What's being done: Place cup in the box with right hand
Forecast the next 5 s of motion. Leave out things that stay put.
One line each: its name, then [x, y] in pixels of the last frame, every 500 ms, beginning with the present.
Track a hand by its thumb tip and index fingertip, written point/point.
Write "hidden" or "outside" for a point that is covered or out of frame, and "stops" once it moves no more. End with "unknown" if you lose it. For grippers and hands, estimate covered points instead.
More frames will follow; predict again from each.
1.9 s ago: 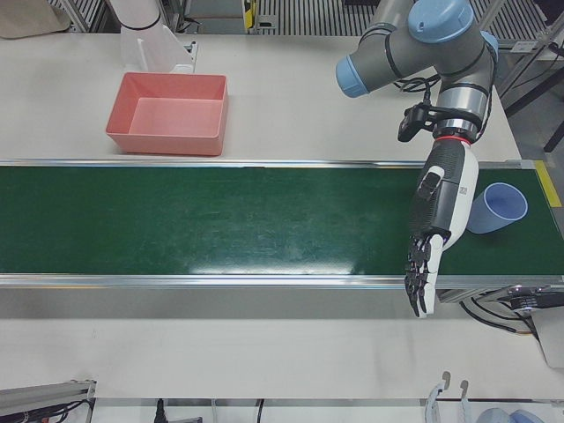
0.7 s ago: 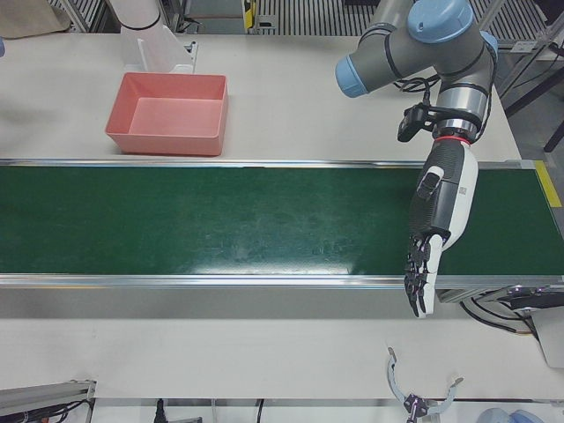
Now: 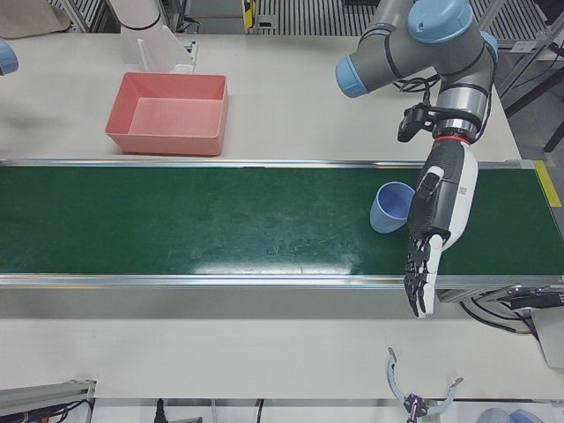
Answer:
blue plastic cup: [393, 207] [367, 207] [341, 207] [314, 206] [285, 206] [255, 206] [228, 205] [203, 205] [177, 205] [147, 205] [117, 205]

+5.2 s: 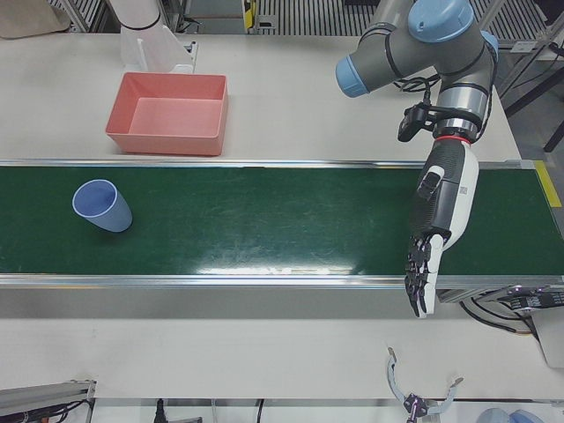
blue plastic cup: [102, 205] [78, 205] [53, 205] [32, 205] [11, 205] hidden hidden hidden hidden hidden hidden

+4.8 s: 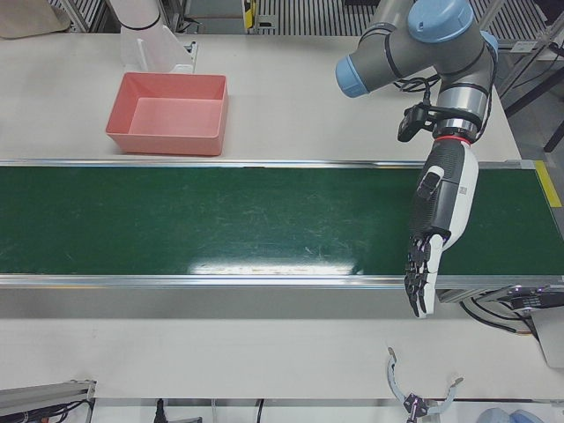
blue plastic cup: hidden hidden hidden hidden hidden hidden hidden [129, 100] [155, 116] [174, 127] [175, 131]
left robot hand: outside outside outside outside outside outside outside [113, 70]/[117, 88] [84, 80]/[88, 95] [21, 83]/[23, 112] outside

